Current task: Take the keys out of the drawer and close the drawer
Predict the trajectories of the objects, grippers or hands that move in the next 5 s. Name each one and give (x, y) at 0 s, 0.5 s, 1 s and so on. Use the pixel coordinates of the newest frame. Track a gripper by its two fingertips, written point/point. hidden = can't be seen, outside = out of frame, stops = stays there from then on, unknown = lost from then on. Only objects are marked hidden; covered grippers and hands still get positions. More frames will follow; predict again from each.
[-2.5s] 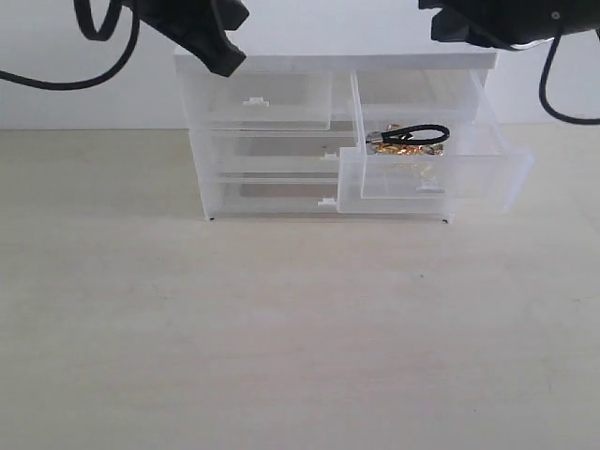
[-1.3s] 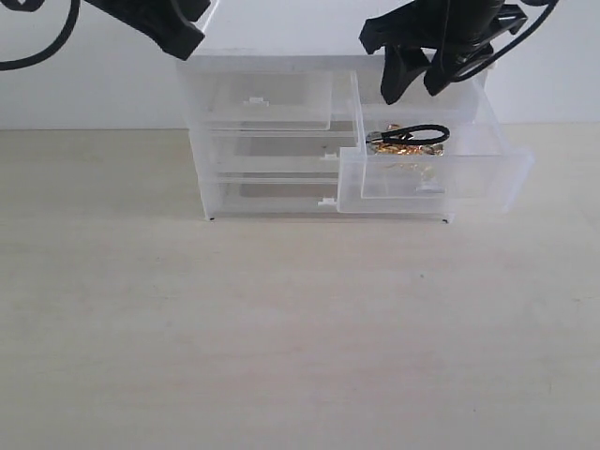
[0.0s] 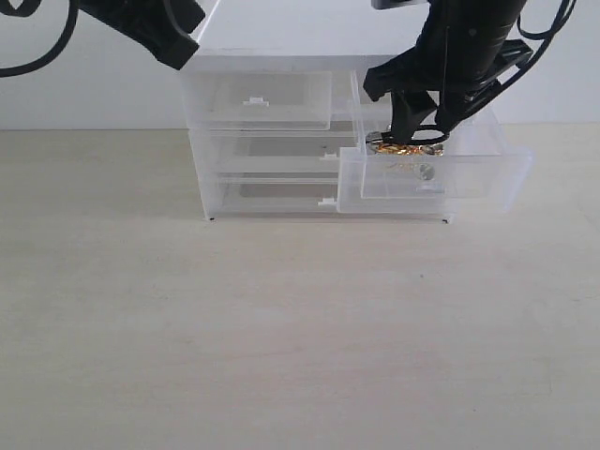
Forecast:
gold keychain with black loop: (408, 146) (407, 146) (406, 146) (405, 145) (405, 144) (406, 138) (410, 126) (403, 104) (431, 59) (459, 15) (448, 107)
robot's left gripper: (195, 19)/(198, 22) (196, 16)/(198, 20) (197, 12)/(200, 15) (197, 11)/(200, 14) (199, 5)/(201, 8) (199, 5)/(201, 8) (199, 3)/(202, 6) (200, 1)/(203, 4) (200, 0)/(203, 3) (200, 0)/(203, 3) outside
robot's right gripper: (390, 139)/(432, 129) (382, 148)/(435, 133) (391, 153)/(431, 140) (415, 139)/(425, 135) (379, 123)/(420, 104) (385, 143)/(410, 129) (399, 136)/(402, 134) (409, 80)/(412, 79) (432, 61)/(435, 59) outside (509, 34)/(512, 33)

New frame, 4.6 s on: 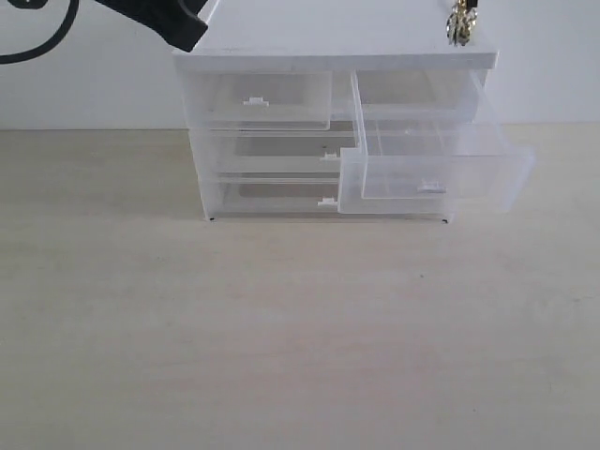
gold keychain with black loop: (464, 6) (444, 133) (425, 259) (410, 362) stops
robot's left gripper: (199, 0)/(202, 3) (207, 5)/(209, 8) (234, 41)/(236, 44) (243, 54)/(245, 57) (257, 63)/(259, 66) (282, 86)/(284, 88) (277, 86)/(280, 89) (283, 94)/(285, 97) stops
robot's right gripper: outside (504, 91)/(507, 90) (463, 272)/(466, 270) (442, 285)/(477, 267) (455, 261)/(455, 261) (467, 197)/(468, 197) (456, 199)/(457, 199) (466, 199)/(467, 198) (441, 195)/(442, 195) (442, 182)/(443, 182) (432, 178)/(432, 178)

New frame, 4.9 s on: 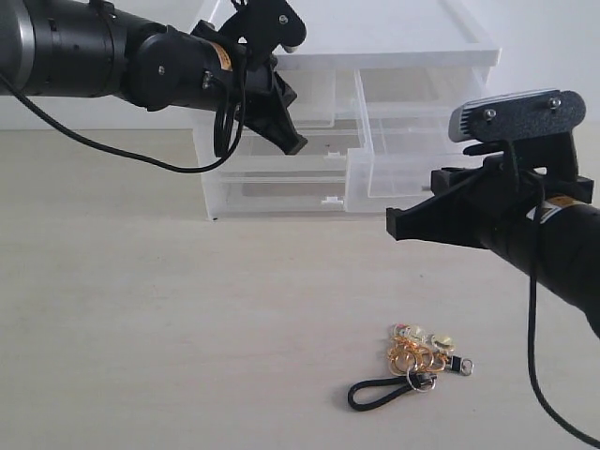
small clear plastic drawer: (436, 147) (432, 141) (427, 135) (423, 129) (423, 124) (423, 119) (424, 114) (417, 106) (409, 98) stops
robot's right gripper: (438, 183)/(439, 183) (421, 152)/(421, 152) (435, 155)/(435, 155) (459, 159)/(460, 159) (443, 172)/(444, 172) (407, 138)/(407, 138) (478, 110)/(478, 110) (447, 110)/(447, 110) (411, 92)/(411, 92) (392, 93)/(393, 93) (458, 104)/(458, 104)

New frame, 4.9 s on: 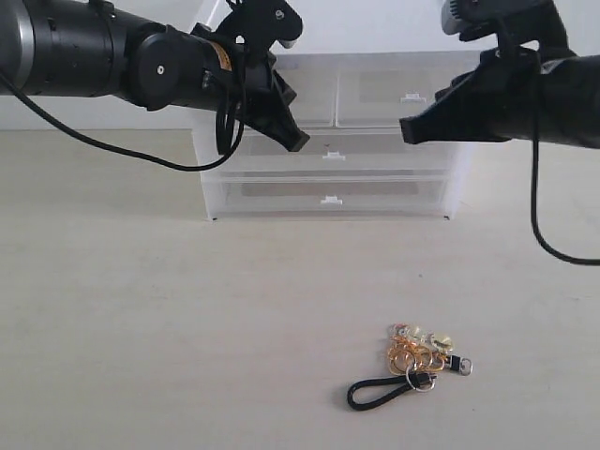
robot's left gripper: (284, 96)/(287, 98) (270, 85)/(272, 87) (307, 95)/(310, 98) (192, 140)/(196, 143) (83, 289)/(86, 292) (63, 328)/(66, 331) stops
robot's right gripper: (442, 103)/(442, 103) (510, 83)/(511, 83) (573, 108)/(573, 108) outside outside (598, 275)/outside outside outside outside outside outside

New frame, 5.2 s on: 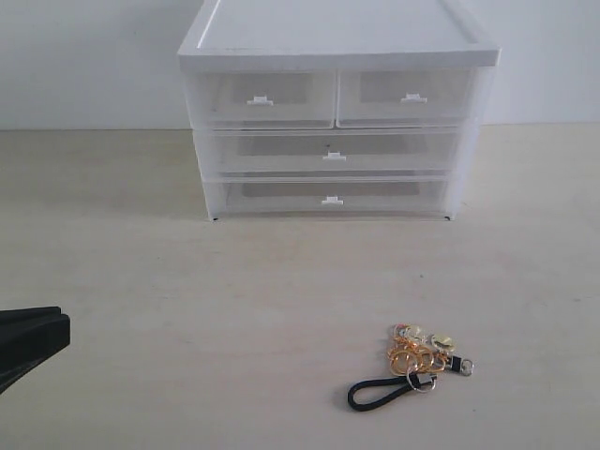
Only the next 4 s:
robot's left gripper: (63, 328)/(66, 331) (63, 328)/(66, 331) (63, 328)/(66, 331) outside outside outside stops

